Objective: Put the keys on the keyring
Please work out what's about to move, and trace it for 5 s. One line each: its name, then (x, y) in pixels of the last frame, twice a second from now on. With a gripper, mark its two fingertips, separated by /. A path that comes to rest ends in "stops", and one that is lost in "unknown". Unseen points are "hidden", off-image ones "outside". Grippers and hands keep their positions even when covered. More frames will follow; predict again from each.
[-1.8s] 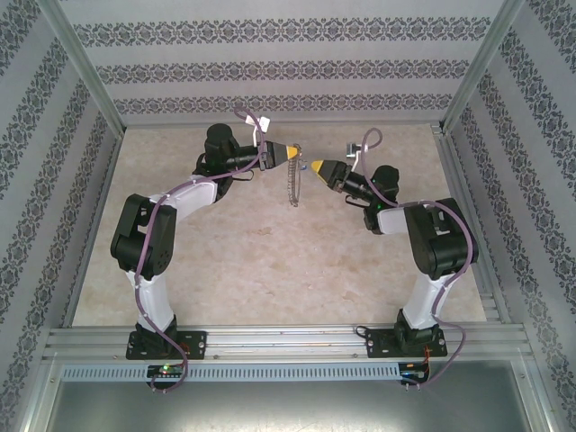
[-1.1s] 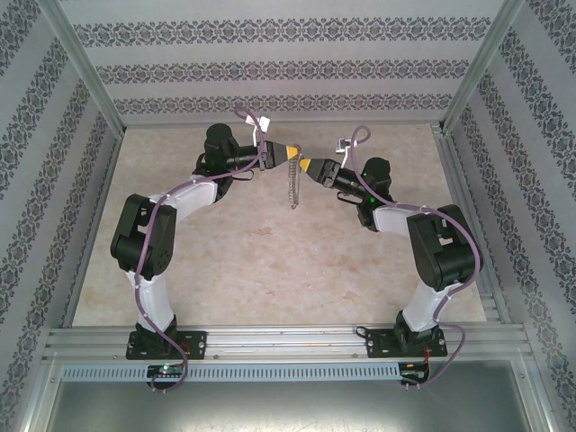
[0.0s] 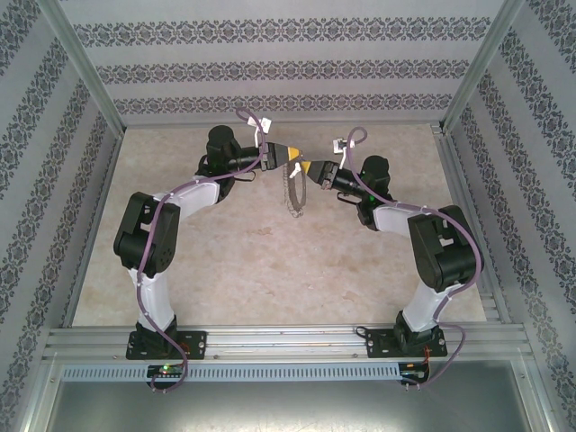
large metal keyring holder: (295, 185) (292, 181) (300, 176) (298, 178) (297, 178) (296, 178) (294, 188) (294, 196) (294, 202) (294, 208) (294, 207)
blue-headed key: (296, 170) (292, 171) (303, 164) (302, 161) (301, 162) (300, 164) (300, 174) (301, 183) (302, 189) (302, 196) (301, 196)
robot's left gripper: (298, 152)/(298, 152) (298, 152)/(298, 152) (298, 151)/(298, 151) (298, 149)/(298, 149) (298, 149)/(298, 149) (298, 150)/(298, 150) (296, 154)/(296, 154) (293, 168)/(294, 169) (288, 178)/(291, 178) stops
robot's right gripper: (301, 165)/(302, 165) (297, 167)/(297, 167) (314, 168)/(317, 169) (315, 157)/(319, 158) (306, 151)/(309, 152) (302, 149)/(303, 150) (300, 154)/(300, 154) (299, 171)/(300, 171) (303, 178)/(303, 178) (302, 182)/(302, 182) (300, 185)/(300, 185)

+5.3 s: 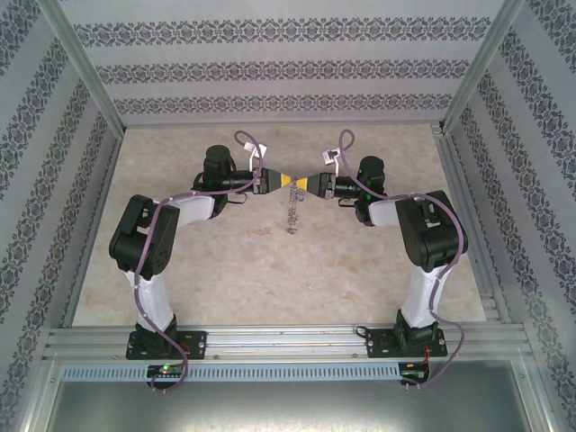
robot's left gripper: (288, 179)/(290, 180) (288, 181)/(290, 181) (289, 182)/(291, 182) (293, 184)/(294, 184) (293, 185)/(294, 185) (296, 186)/(296, 186) (298, 184)/(298, 184) stops
robot's right gripper: (298, 183)/(298, 183) (297, 185)/(297, 185) (297, 185)/(297, 185) (297, 185)/(297, 185) (299, 183)/(299, 183) (299, 183)/(299, 183) (316, 178)/(318, 180) (310, 191)/(313, 192) (303, 192)/(307, 191) (302, 193)/(302, 193) (300, 196)/(300, 196)

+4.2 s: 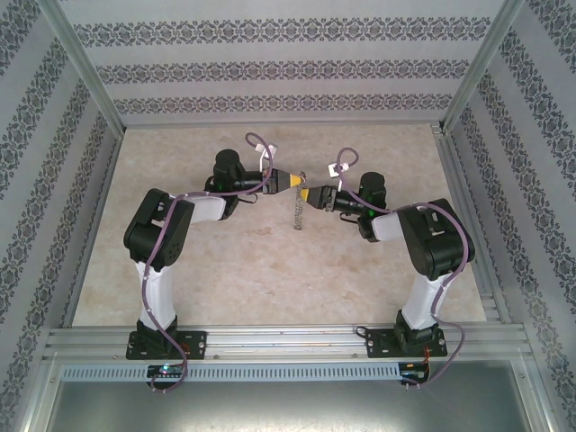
robot's right gripper: (301, 192)/(305, 191) (302, 194)/(302, 194) (296, 197)/(296, 197) (295, 197)/(295, 197) (295, 197)/(295, 197) (293, 195)/(293, 195) (317, 191)/(319, 191) (313, 168)/(316, 168) (309, 167)/(312, 168) (301, 171)/(304, 172) (303, 171)/(303, 171)

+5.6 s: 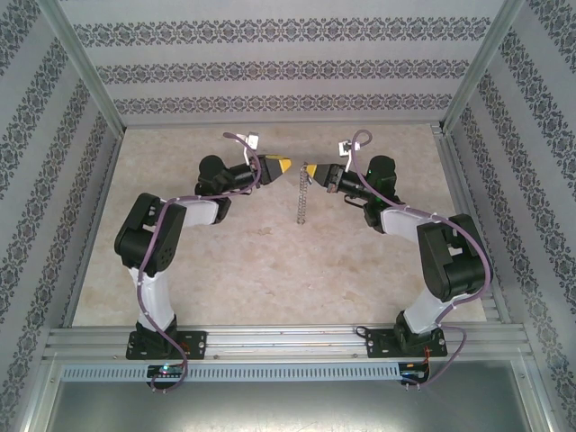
large metal keyring holder: (302, 193) (299, 196) (297, 196) (296, 197) (297, 197) (301, 195) (304, 194) (304, 196) (302, 199) (298, 199) (290, 197)
robot's left gripper: (289, 161)/(290, 162) (291, 161)/(291, 162) (296, 165)/(296, 167) (300, 167)/(301, 168) stops
robot's right gripper: (308, 168)/(308, 168) (305, 170)/(305, 170) (305, 171)/(305, 171) (304, 172)/(304, 172) (304, 172)/(304, 172) (304, 172)/(304, 172) (309, 170)/(312, 168) (318, 186)/(325, 184) (307, 193)/(318, 189) (304, 186)/(308, 184) (297, 192)/(297, 192)

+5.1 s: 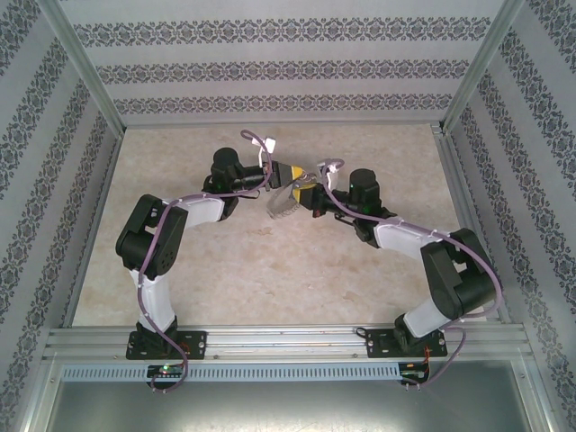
large metal keyring holder: (289, 196) (292, 199) (296, 199) (300, 200) (302, 199) (302, 196) stops
robot's left gripper: (301, 171)/(301, 171) (301, 171)/(301, 171) (300, 169)/(300, 169) (300, 167)/(300, 167) (302, 168)/(302, 168) (302, 167)/(302, 167) (300, 159)/(301, 161) (296, 155)/(299, 157) (297, 164)/(299, 166) stops
robot's right gripper: (294, 192)/(294, 192) (295, 193)/(299, 191) (318, 180)/(323, 178) (307, 173)/(312, 173) (304, 170)/(307, 169) (306, 168)/(306, 168) (308, 160)/(308, 160) (306, 163)/(307, 163) stops

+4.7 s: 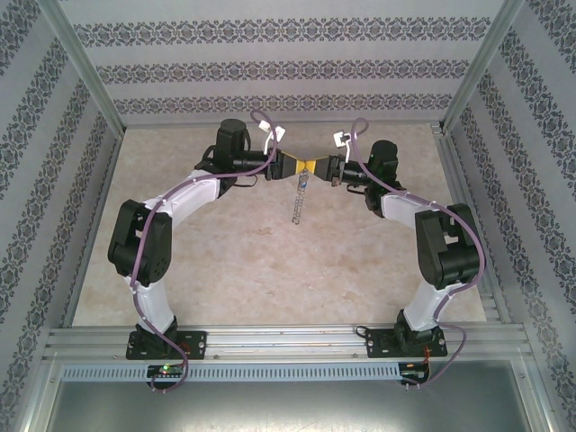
robot's right gripper: (306, 164)/(306, 164) (306, 165)/(306, 165) (306, 165)/(306, 165) (306, 165)/(306, 165) (306, 166)/(306, 166) (307, 166)/(307, 166) (307, 168)/(308, 167) (317, 159)/(320, 156) (331, 157)/(336, 155) (342, 168)/(348, 169) (338, 182)/(346, 184)

